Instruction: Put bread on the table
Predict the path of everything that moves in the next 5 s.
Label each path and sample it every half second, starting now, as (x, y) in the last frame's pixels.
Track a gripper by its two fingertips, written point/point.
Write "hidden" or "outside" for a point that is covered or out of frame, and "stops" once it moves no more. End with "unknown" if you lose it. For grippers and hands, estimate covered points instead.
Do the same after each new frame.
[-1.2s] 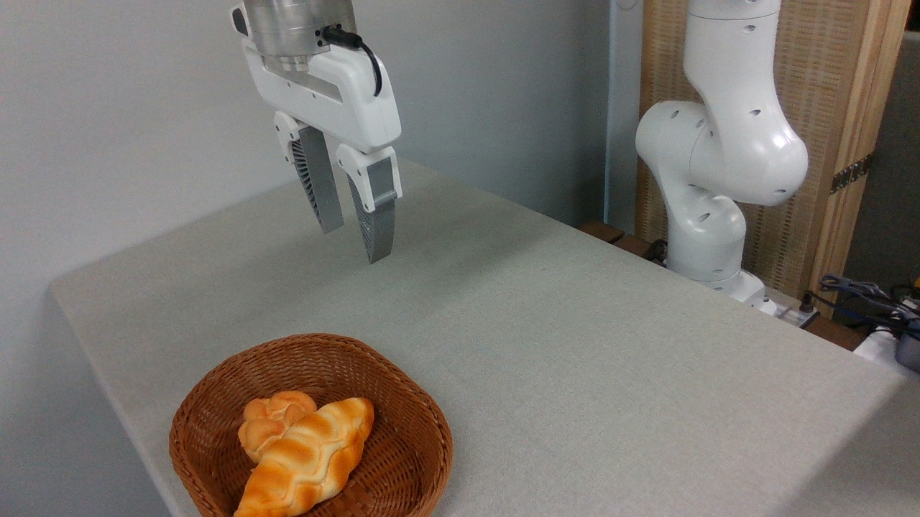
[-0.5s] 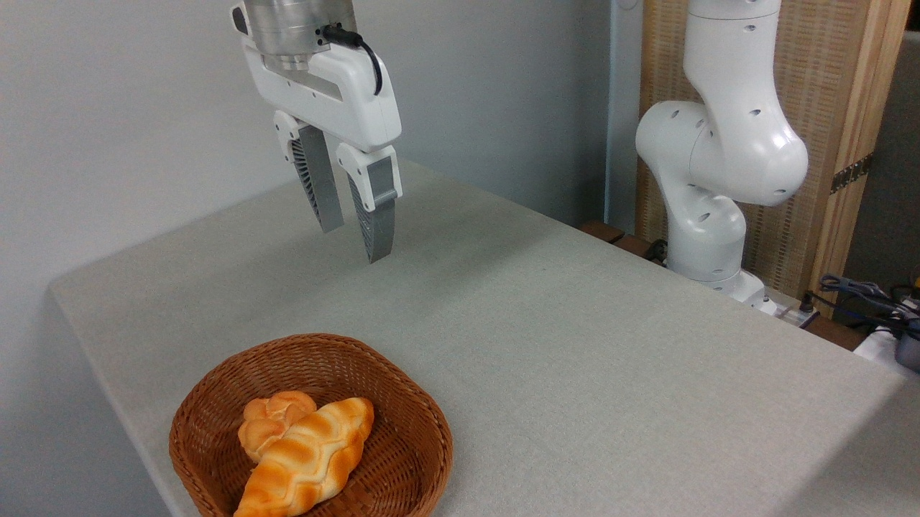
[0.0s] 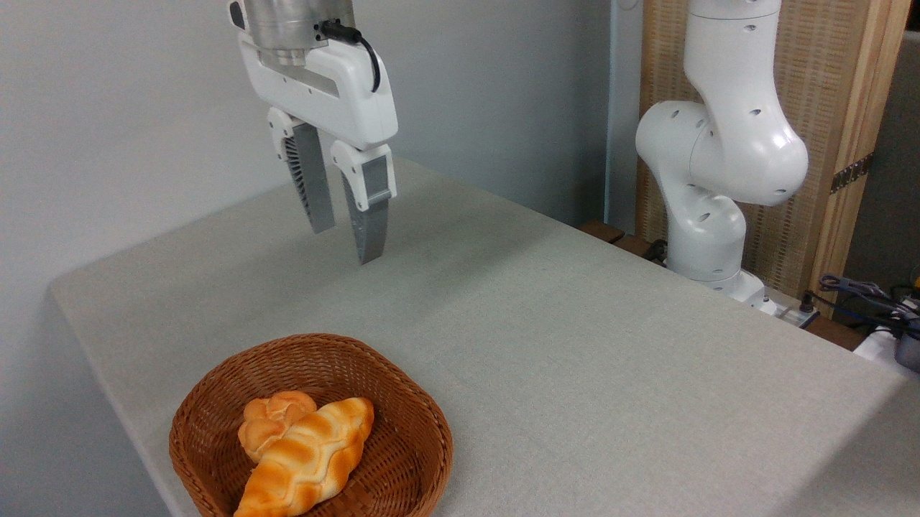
long braided bread loaf: (306, 460) (306, 461) (305, 462) (305, 464) (303, 468) (300, 466) (293, 431) (339, 337) (422, 311) (450, 309) (450, 313)
robot gripper: (323, 230)/(371, 261) (321, 293)/(368, 328) (319, 356)/(366, 395) (316, 419)/(364, 462) (312, 426)/(353, 467) (308, 427)/(339, 460) (303, 393)/(316, 410) (347, 297)/(363, 312) (426, 278)/(439, 291) (452, 274)/(473, 294) (402, 236)/(438, 262)

